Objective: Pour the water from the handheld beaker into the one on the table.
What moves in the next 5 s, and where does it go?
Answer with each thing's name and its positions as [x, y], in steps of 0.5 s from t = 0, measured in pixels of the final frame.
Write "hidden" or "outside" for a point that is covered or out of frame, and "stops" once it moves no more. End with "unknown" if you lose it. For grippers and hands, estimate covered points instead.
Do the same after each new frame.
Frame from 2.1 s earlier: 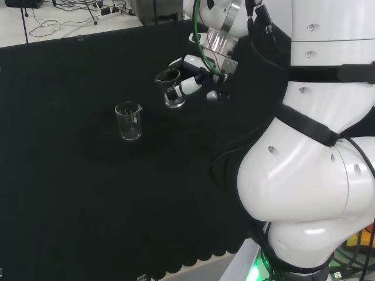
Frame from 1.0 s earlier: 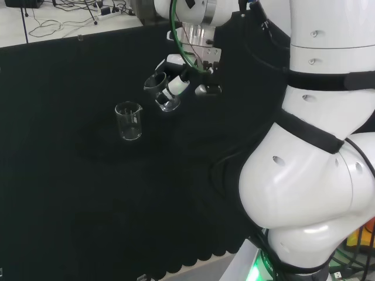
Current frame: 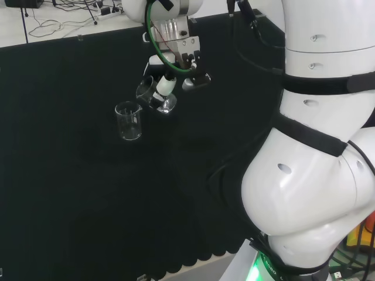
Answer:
clear glass beaker: [156, 95] [152, 95] [149, 95] [147, 95] [148, 95] [148, 95] [146, 95] [144, 95] stops
robot's hand: [149, 98] [146, 100] [141, 100] [140, 100] [142, 100] [143, 100] [139, 101] stops

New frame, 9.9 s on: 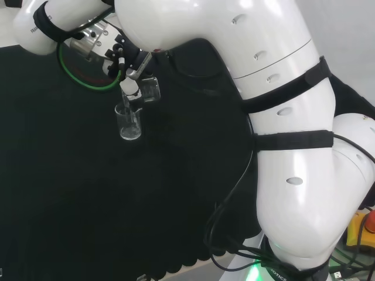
clear glass beaker: [141, 91] [140, 91] [140, 91] [140, 90] [141, 90] [141, 90] [141, 90] [141, 89] [142, 88] [142, 85] [145, 81]
robot's hand: [137, 97] [136, 96] [136, 97] [137, 97] [137, 96] [136, 95] [135, 96] [138, 95] [138, 94] [137, 90] [140, 85]

